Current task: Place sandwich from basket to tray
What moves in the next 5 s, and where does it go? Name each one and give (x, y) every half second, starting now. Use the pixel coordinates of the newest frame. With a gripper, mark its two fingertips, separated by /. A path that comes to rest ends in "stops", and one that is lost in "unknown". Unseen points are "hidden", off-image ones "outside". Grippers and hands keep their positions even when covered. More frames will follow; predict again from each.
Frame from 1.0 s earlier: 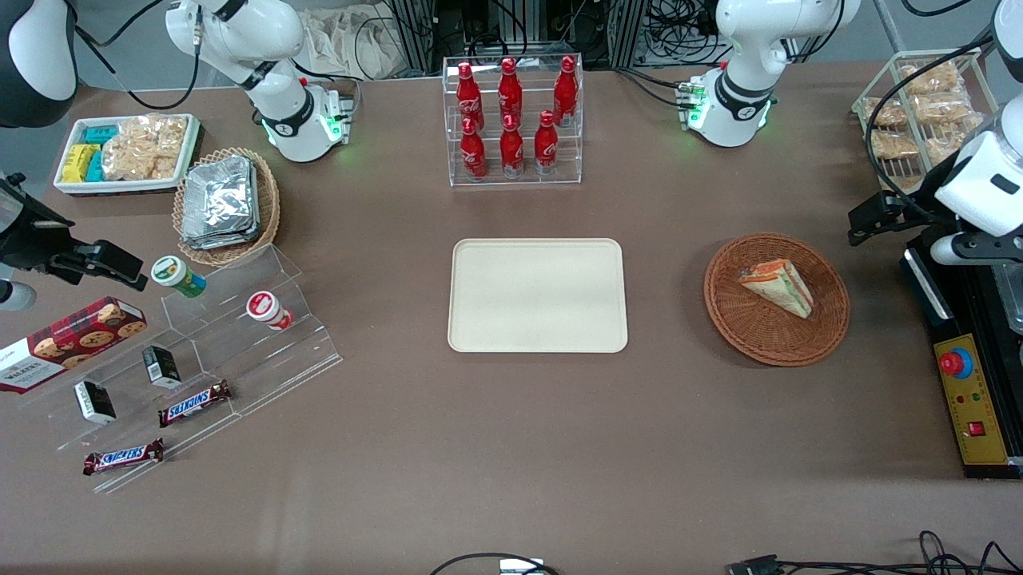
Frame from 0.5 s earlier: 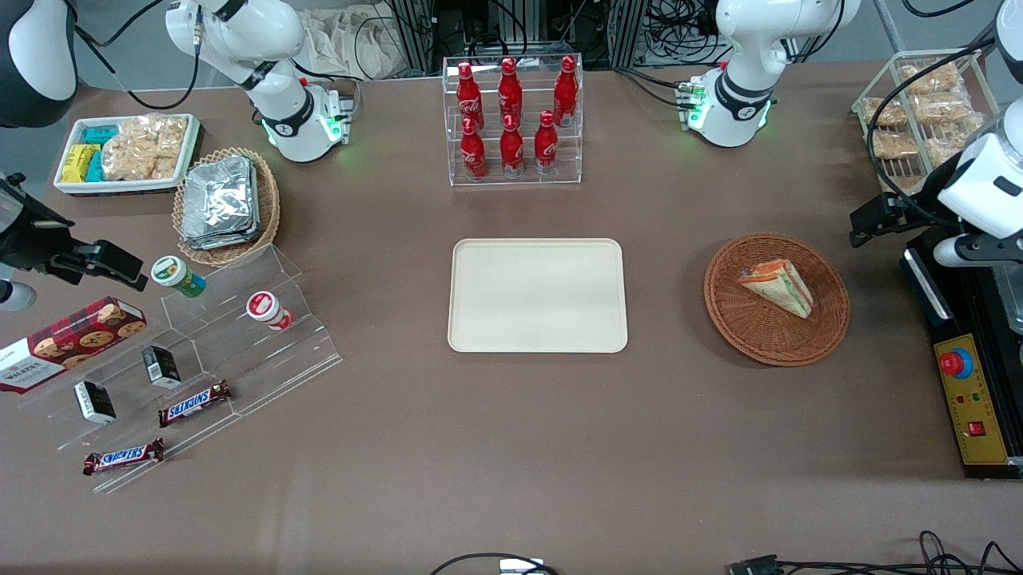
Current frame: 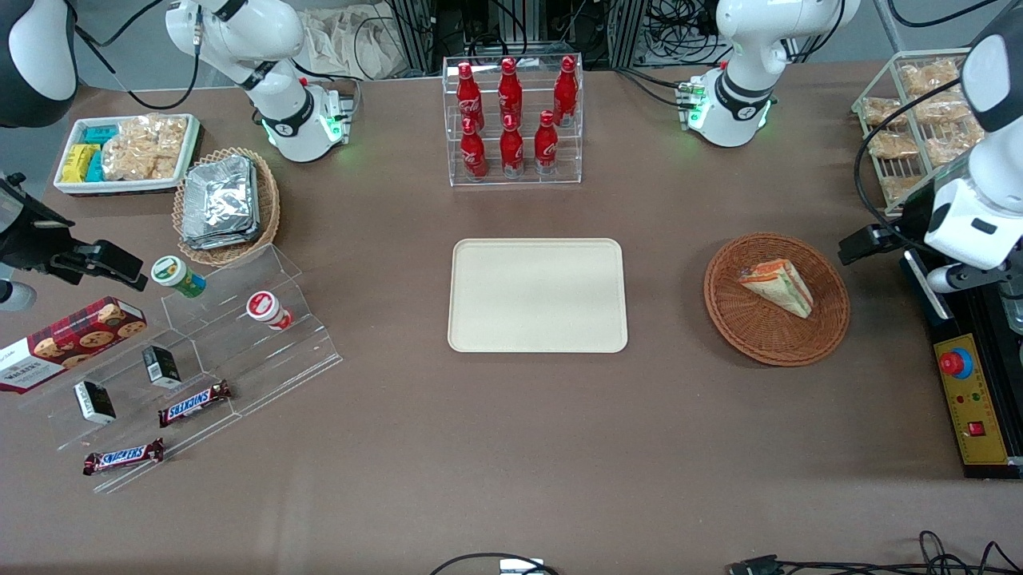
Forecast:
triangular sandwich: (778, 287) (778, 287) (778, 287) (778, 287) (778, 287) (778, 287) (778, 285) (804, 266) (803, 264) (749, 277) (695, 287)
gripper: (844, 260)/(901, 245) (816, 259)/(861, 237) (799, 271)/(835, 245) (783, 278)/(811, 250) (769, 288)/(794, 260) (763, 289)/(783, 264) (767, 281)/(776, 271) (800, 245)/(809, 243) (815, 241)/(824, 242) (773, 250)/(782, 251) (690, 258)/(700, 259)

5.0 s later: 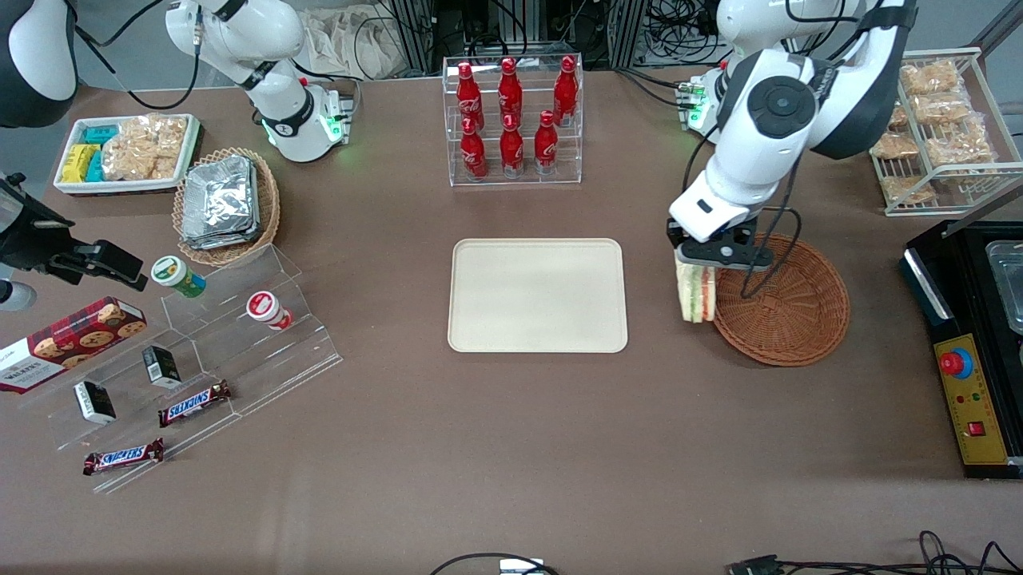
triangular sandwich: (695, 287) (631, 280) (599, 278) (593, 291) (589, 297) (587, 297) (587, 294) stops
gripper: (690, 258)/(700, 259) (628, 248)/(637, 250) (597, 247)/(605, 249) (589, 264)/(597, 265) (586, 273)/(593, 274) (572, 272)/(599, 276) (570, 293)/(613, 292) (609, 338)/(656, 326) (655, 364)/(702, 344) (697, 368)/(748, 348) (742, 350)/(798, 337)

